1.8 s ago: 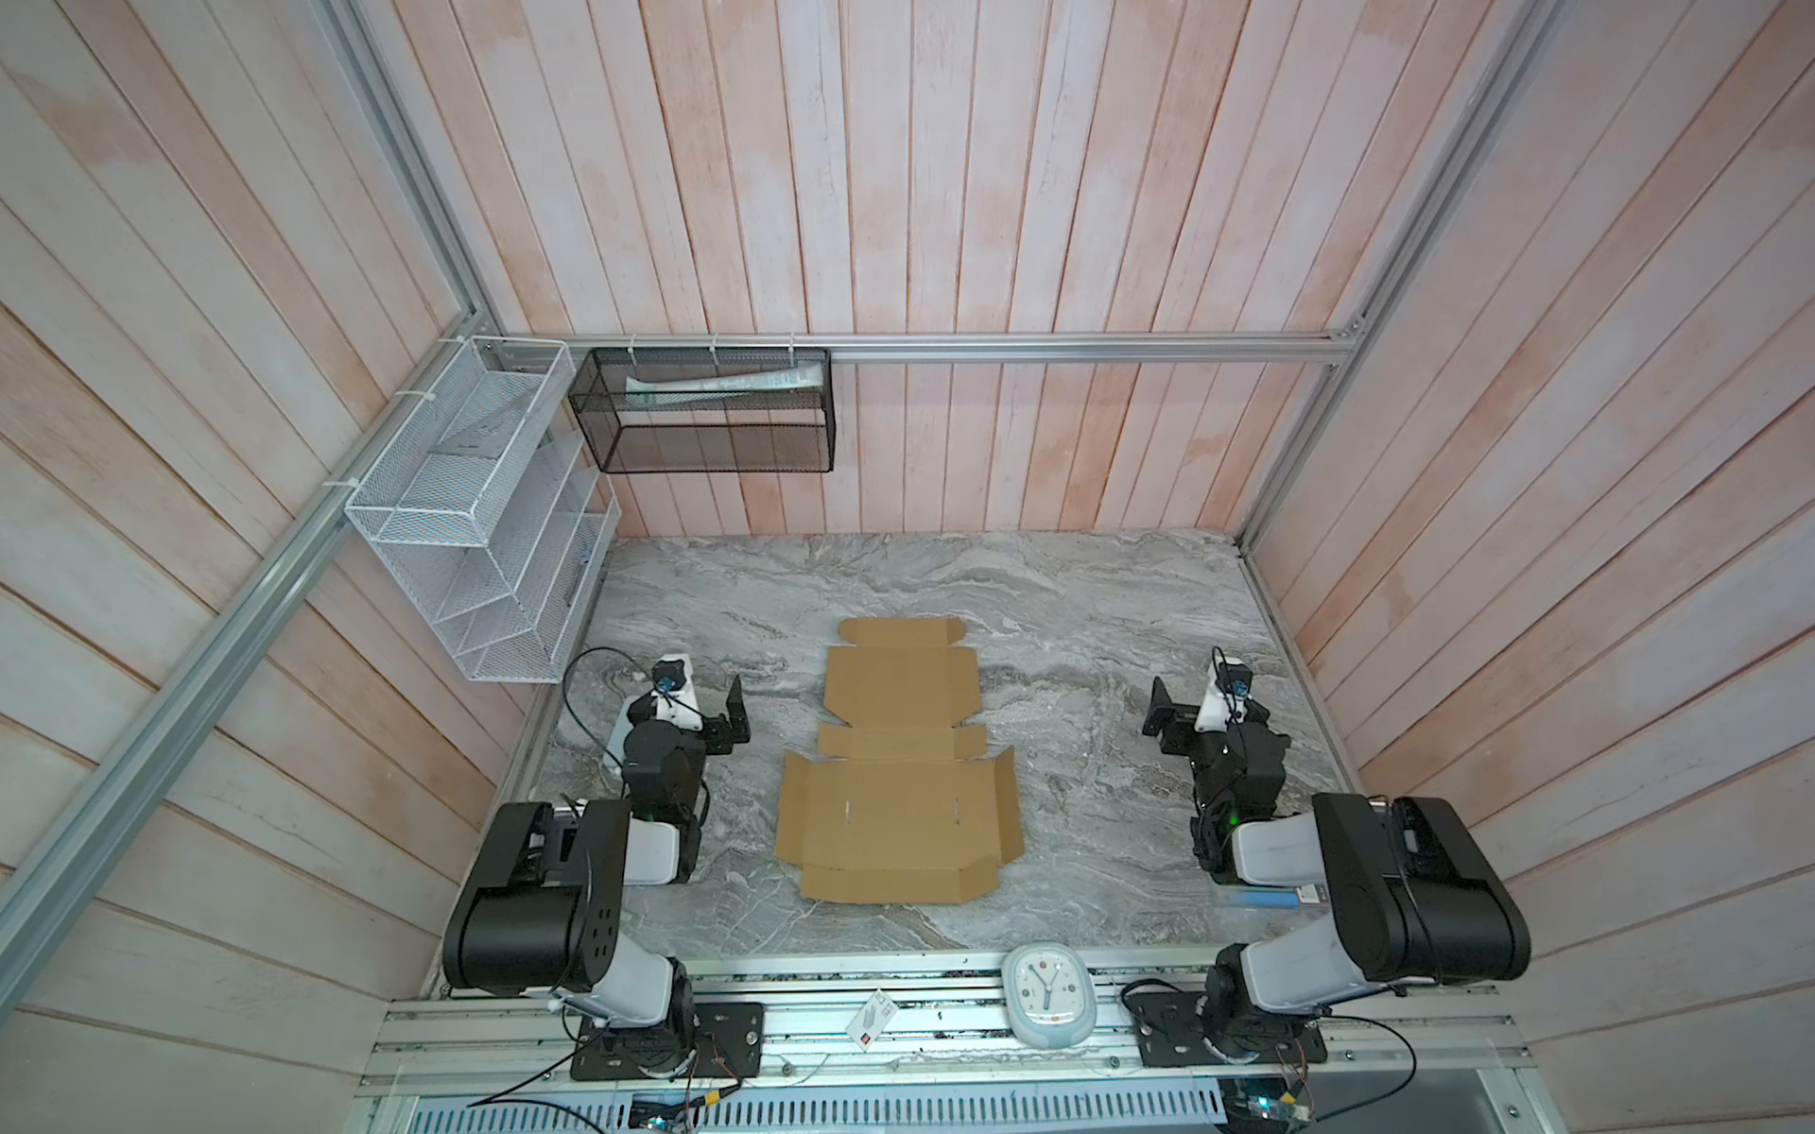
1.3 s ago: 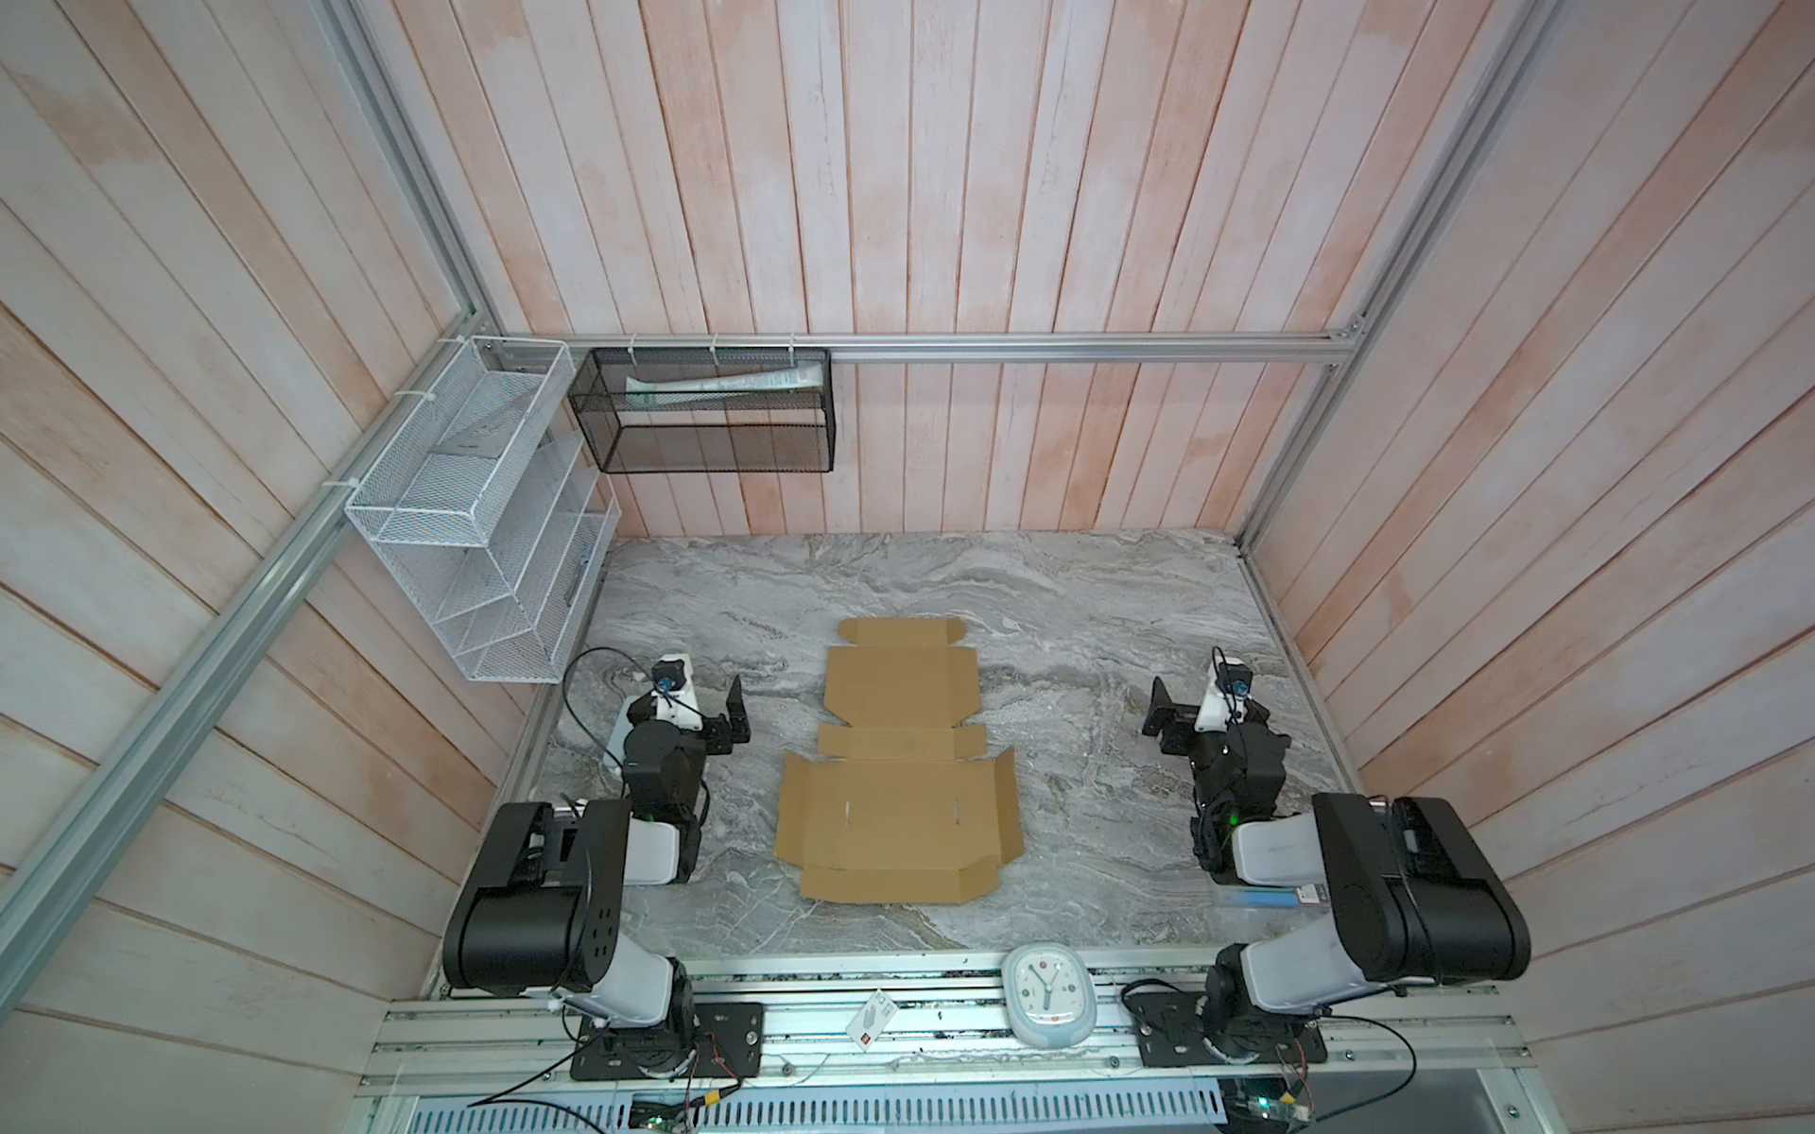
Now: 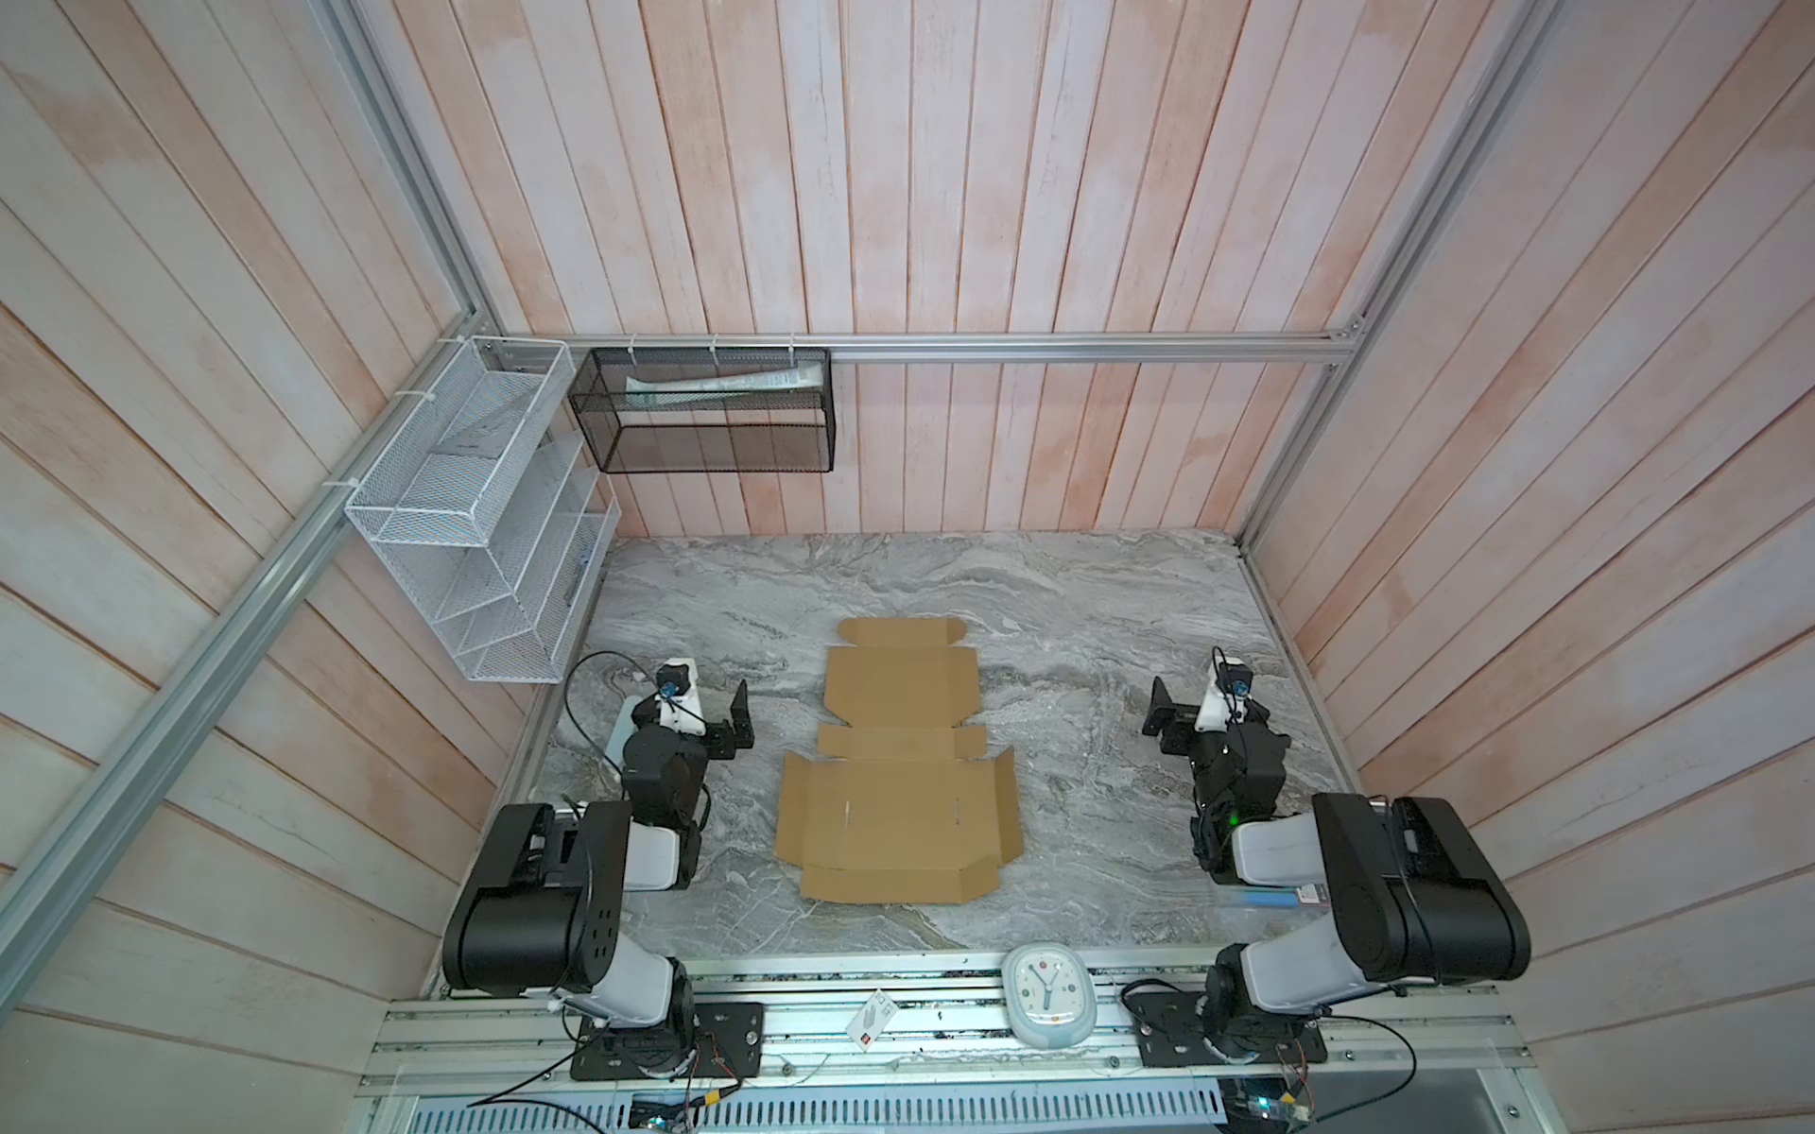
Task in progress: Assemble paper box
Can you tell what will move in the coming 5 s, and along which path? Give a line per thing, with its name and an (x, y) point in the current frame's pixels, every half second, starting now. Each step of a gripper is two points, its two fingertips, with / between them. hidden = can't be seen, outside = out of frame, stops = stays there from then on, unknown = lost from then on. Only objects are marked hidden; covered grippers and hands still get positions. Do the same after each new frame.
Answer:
brown cardboard box blank: (899, 774) (899, 774) (899, 774) (899, 774) (899, 774) (899, 774) (902, 769) (919, 747) (934, 737) stops
robot's left gripper: (674, 684)/(742, 684) (607, 655)/(669, 621) (702, 623)/(764, 599) (801, 629)/(851, 620) (861, 668)/(863, 668) (860, 679)/(861, 679) (850, 701)/(851, 701) (842, 715)/(842, 714) (844, 708)/(845, 708) (833, 643)/(833, 642) (833, 667)/(834, 667)
robot's right gripper: (1159, 681)/(1228, 688) (1202, 609)/(1270, 634) (1100, 666)/(1140, 674) (1014, 718)/(1014, 718) (968, 770)/(968, 770) (950, 780)/(950, 780) (955, 767)/(956, 767) (957, 718)/(957, 718) (979, 692)/(979, 692) (993, 731)/(994, 731) (996, 792)/(996, 792)

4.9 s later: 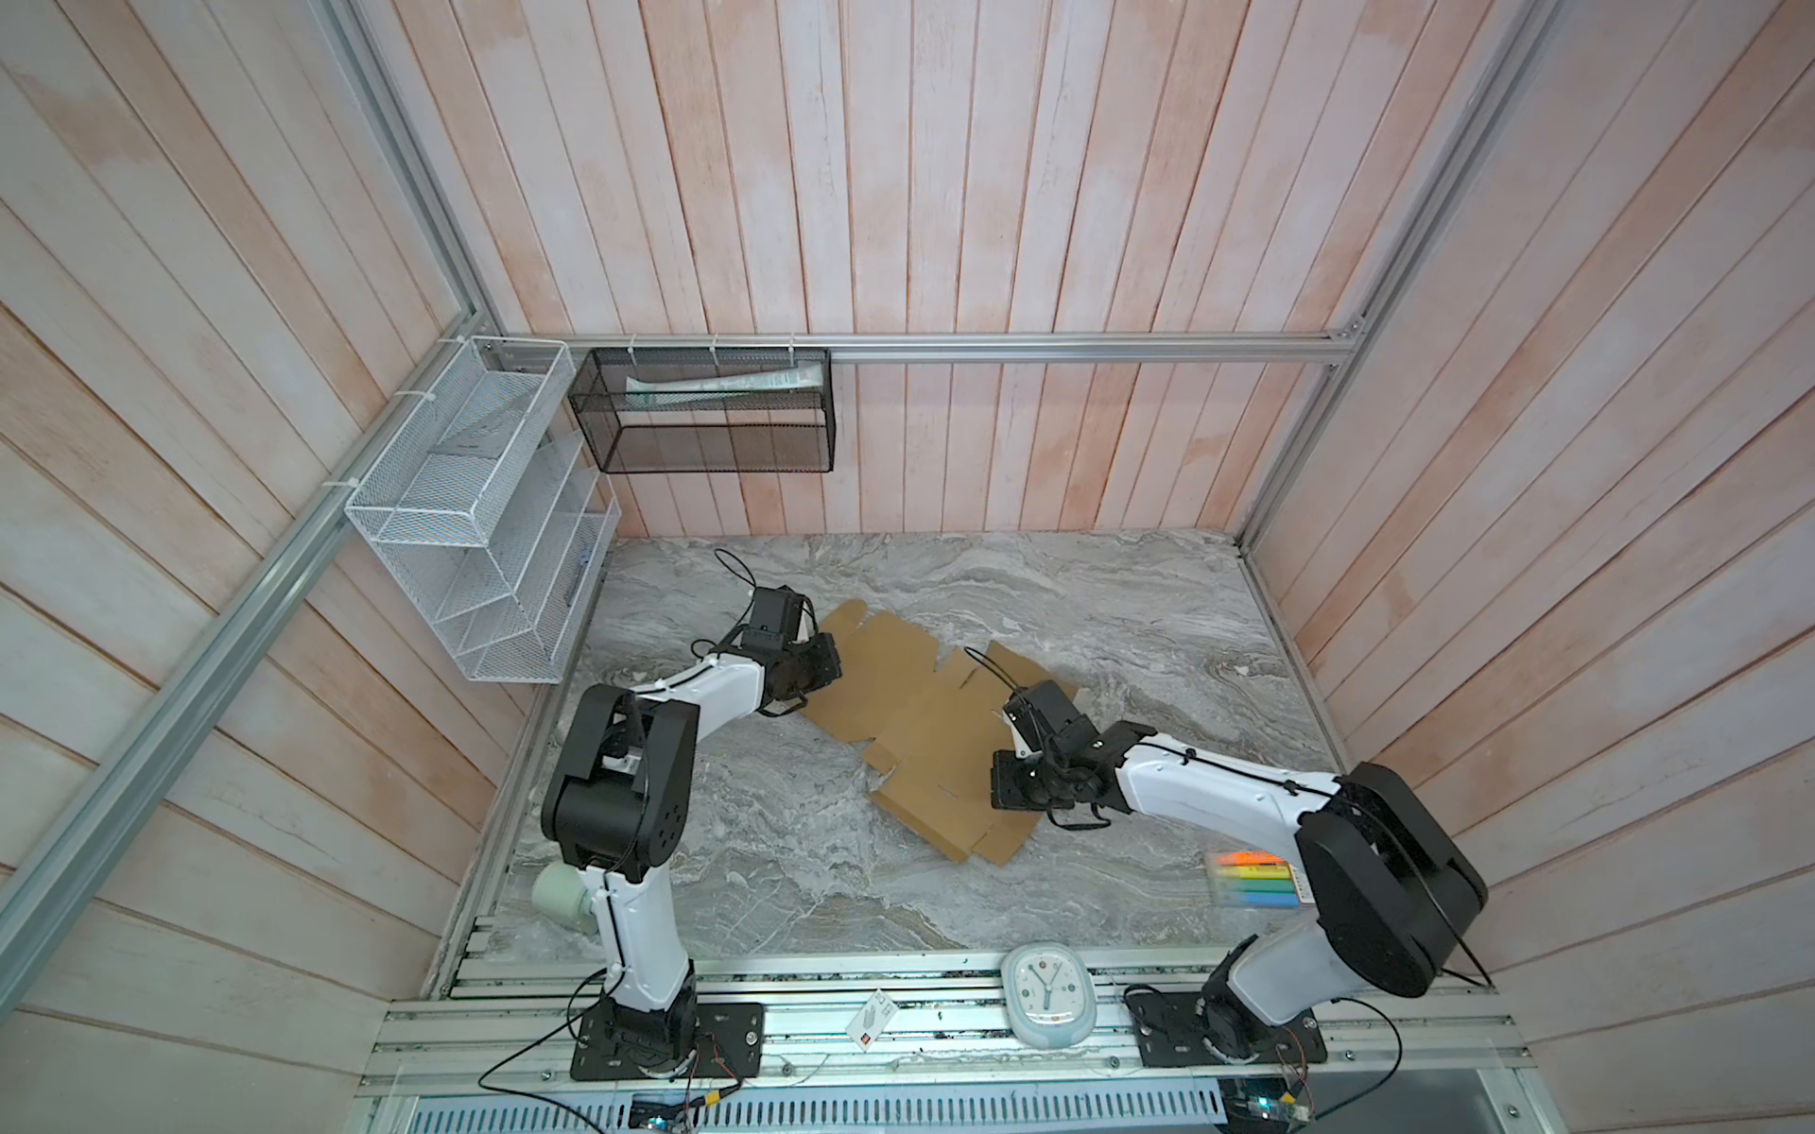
robot's left gripper: (833, 665)/(834, 665) (825, 705)/(826, 704) (845, 745)/(846, 744) (863, 734)/(864, 734) (850, 699)/(851, 699) (844, 741)/(845, 741) (857, 761)/(858, 761) (890, 792)/(891, 792) (864, 706)/(865, 706) (856, 741)/(857, 741) (849, 774)/(850, 774)
robot's right gripper: (998, 789)/(998, 789) (1006, 775)/(1006, 775) (1024, 716)/(1024, 716) (1037, 691)/(1037, 691) (1019, 759)/(1019, 759) (1028, 782)/(1029, 782) (1033, 742)/(1034, 742) (1027, 689)/(1027, 689) (996, 678)/(996, 678) (966, 724)/(966, 724) (971, 729)/(971, 729)

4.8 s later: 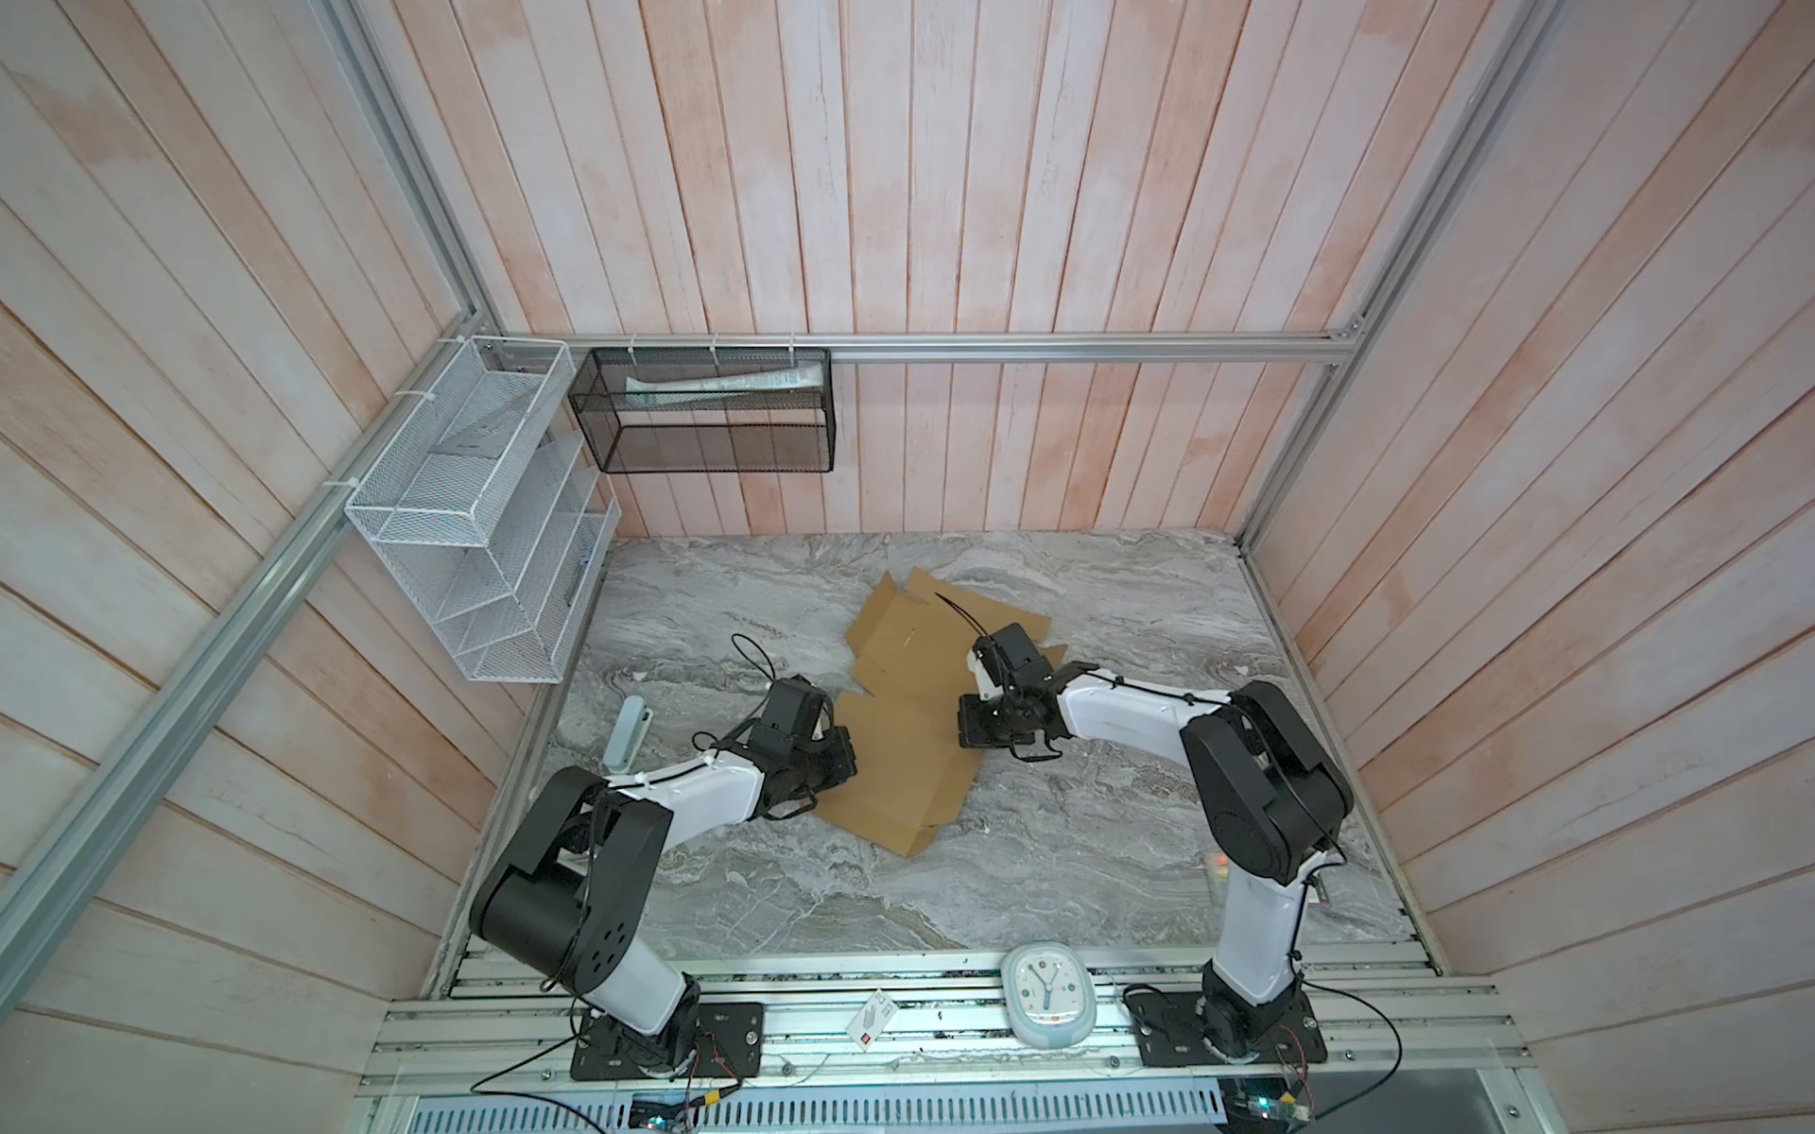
robot's left gripper: (849, 761)/(850, 761) (867, 789)/(868, 789) (873, 784)/(874, 784) (828, 719)/(829, 718) (805, 675)/(825, 667) (822, 646)/(844, 639) (832, 633)/(853, 628) (854, 630)/(861, 629) (853, 636)/(854, 636) (830, 643)/(831, 642) (811, 649)/(812, 648)
robot's right gripper: (965, 732)/(965, 732) (978, 724)/(979, 724) (987, 716)/(987, 716) (969, 732)/(970, 732) (961, 714)/(962, 714) (936, 725)/(937, 725) (924, 742)/(924, 742) (923, 752)/(923, 752) (922, 751)/(922, 752) (907, 731)/(914, 733) (883, 682)/(903, 689)

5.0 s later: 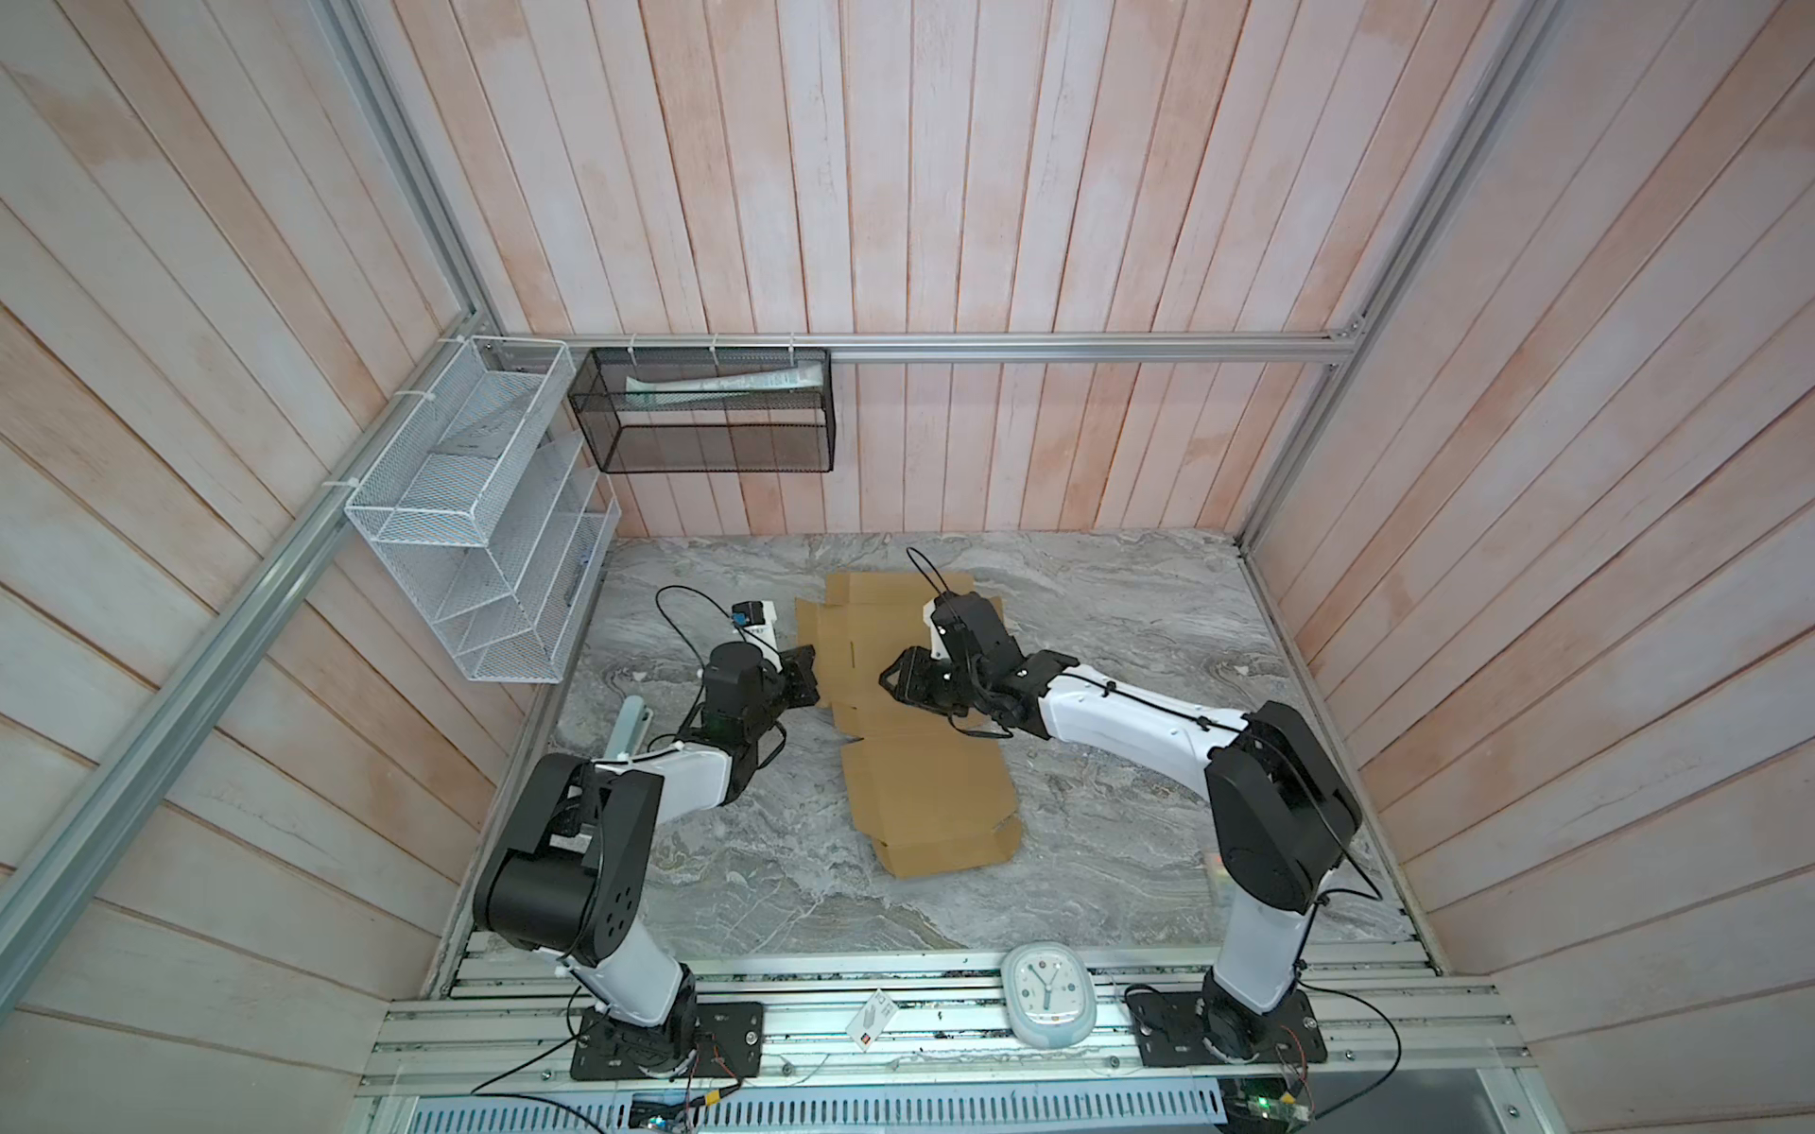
brown cardboard box blank: (916, 714) (916, 717) (924, 713) (932, 710) (938, 712) (943, 714) (949, 715) (957, 717) (964, 714) (984, 692) (990, 692)
robot's left gripper: (811, 650)/(812, 650) (806, 665)/(807, 665) (817, 670)/(818, 670) (826, 671)/(826, 672) (831, 672)/(832, 672) (841, 676)/(842, 676) (842, 673)/(843, 674) (856, 675)/(857, 676) (860, 678)/(861, 679) (852, 679)/(865, 682) (829, 680)/(851, 685)
robot's right gripper: (881, 678)/(903, 685) (908, 627)/(930, 645) (925, 580)/(942, 608) (920, 554)/(936, 590) (922, 554)/(936, 592) (924, 559)/(935, 597) (932, 582)/(939, 608) (939, 590)/(943, 608) (942, 596)/(942, 599) stops

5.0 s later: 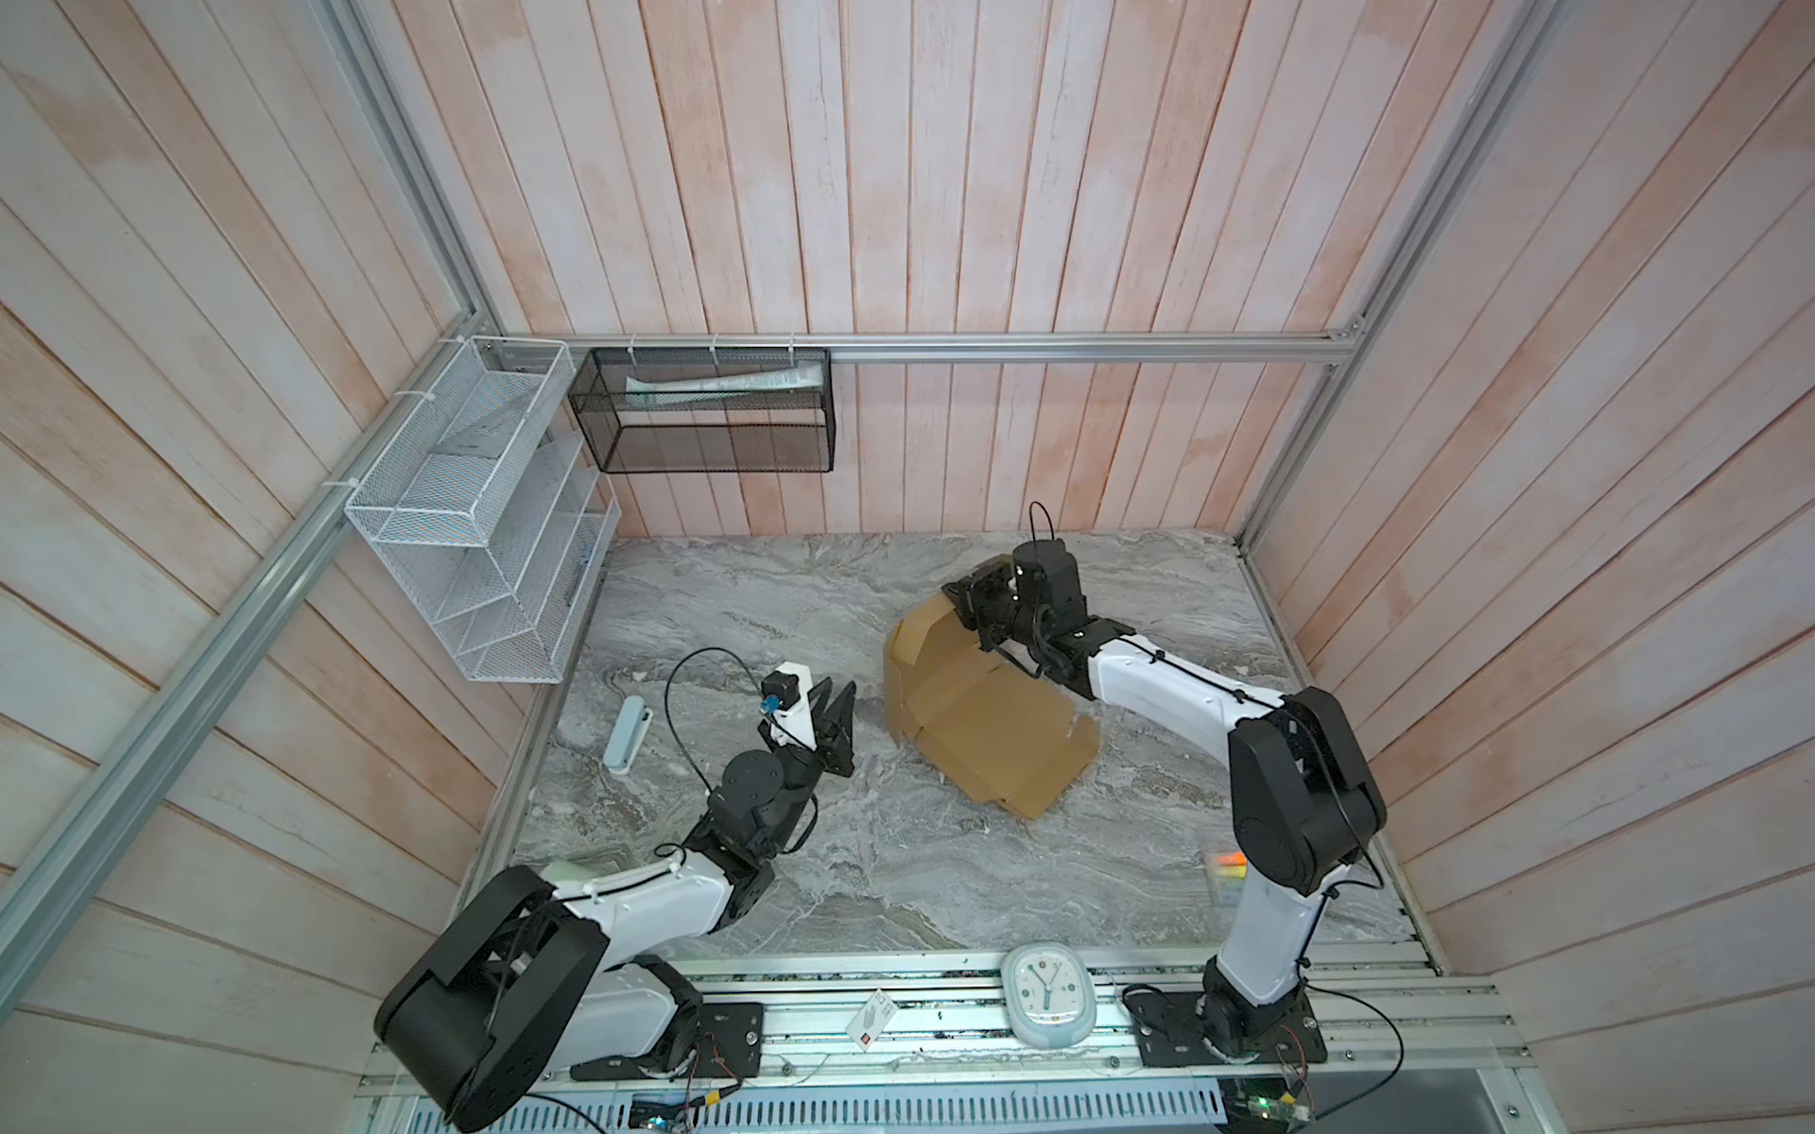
brown cardboard box blank: (990, 692) (986, 692) (982, 691) (977, 689) (976, 691) (976, 694) (972, 693) (968, 691) (963, 689) stops
robot's left gripper: (829, 680)/(851, 685) (781, 699)/(819, 702) (816, 701)/(852, 710) (843, 698)/(872, 709) (867, 691)/(891, 703) (870, 695)/(893, 706) (874, 697)/(898, 708) (862, 692)/(888, 701) stops
robot's right gripper: (945, 587)/(945, 588) (940, 590)/(940, 591) (930, 597)/(930, 597) (924, 593)/(924, 593) (913, 597)/(914, 598) (901, 609)/(901, 609) (882, 599)/(883, 600) (883, 620)/(884, 621) stops

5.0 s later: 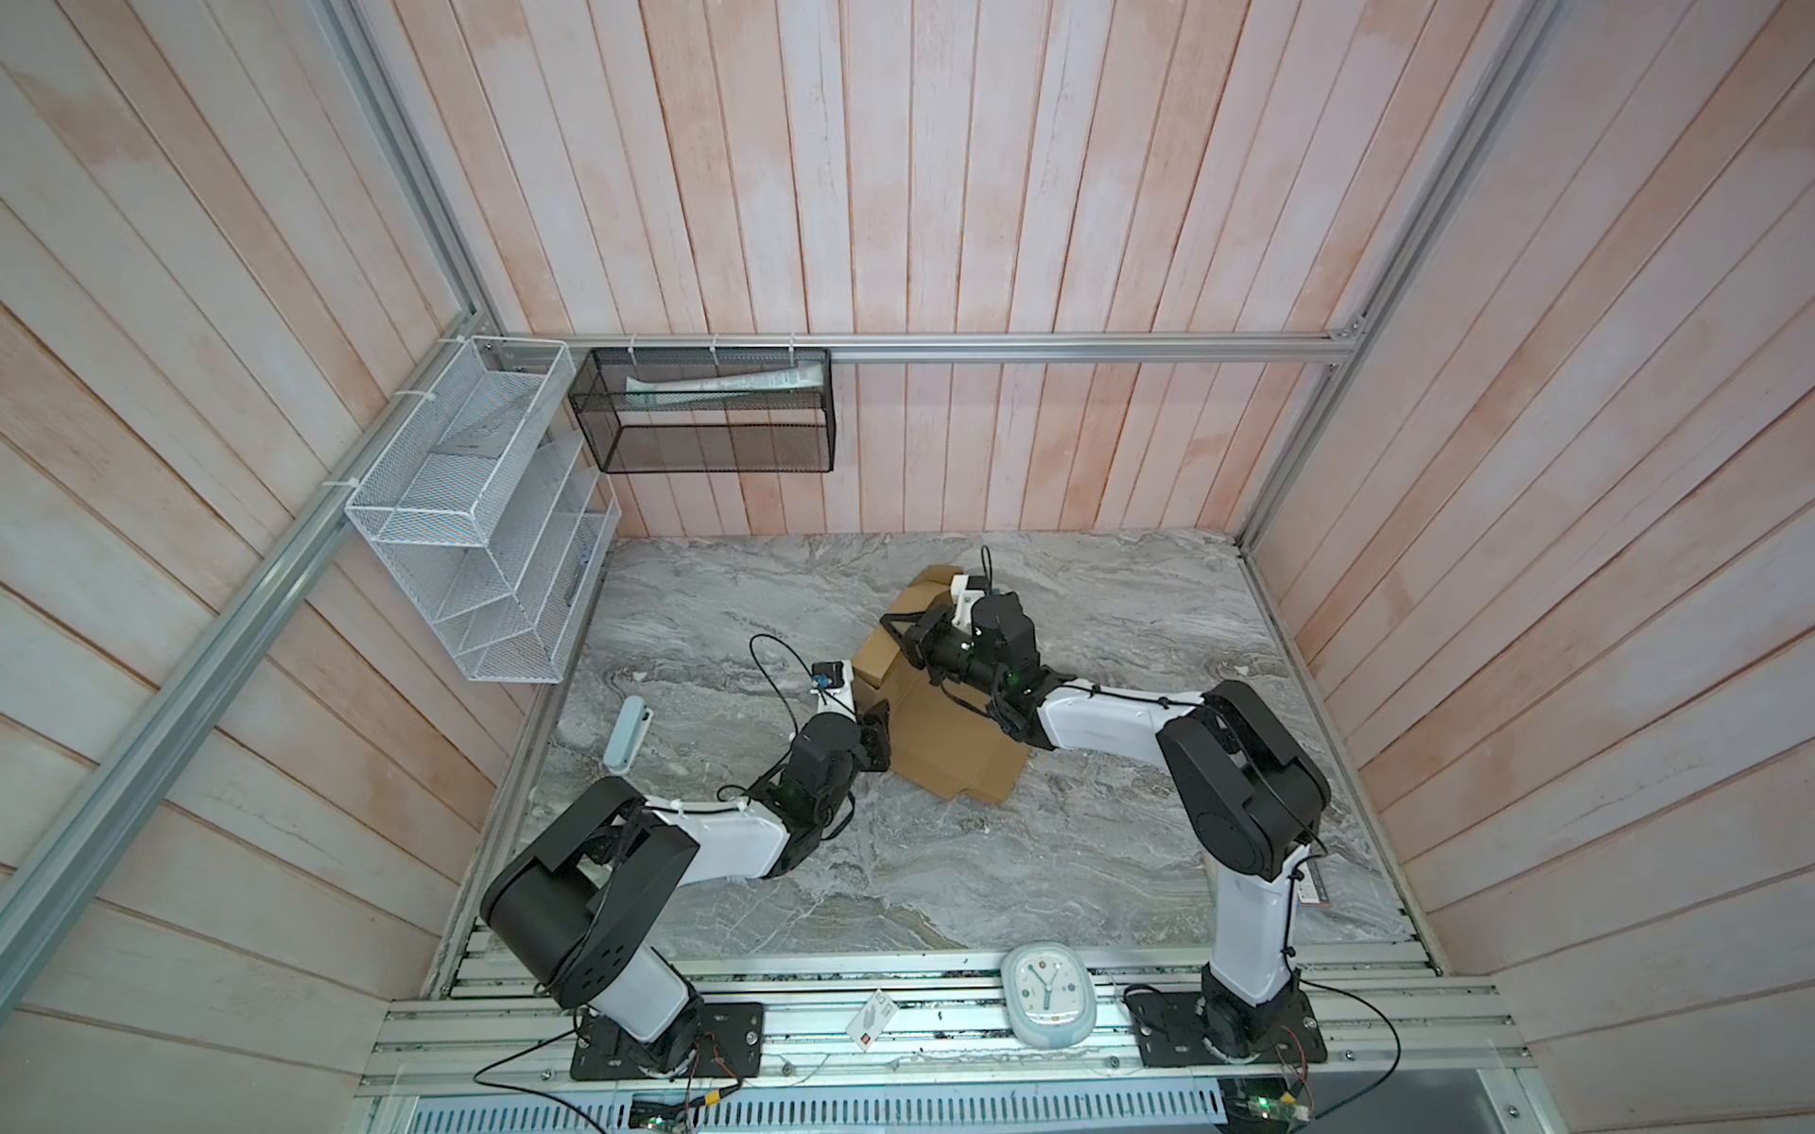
brown cardboard box blank: (950, 689) (948, 691) (944, 692) (944, 692) (944, 692) (942, 703) (937, 713) (928, 730) (917, 738) (909, 754) (897, 767)
robot's left gripper: (855, 704)/(885, 703) (854, 704)/(884, 703) (849, 703)/(880, 700) (848, 697)/(880, 692) (848, 694)/(877, 688) (848, 690)/(865, 686) (849, 686)/(856, 684) (847, 689)/(850, 688) (834, 695)/(836, 695) (826, 700)/(828, 700) (818, 703)/(820, 703)
robot's right gripper: (882, 620)/(882, 620) (882, 624)/(882, 624) (876, 624)/(876, 624) (875, 621)/(875, 621) (876, 619)/(876, 620) (874, 620)/(875, 623) (868, 625)/(873, 638) (881, 637)/(888, 657) (909, 659)/(919, 677) (932, 636)/(951, 642) (893, 613)/(908, 614)

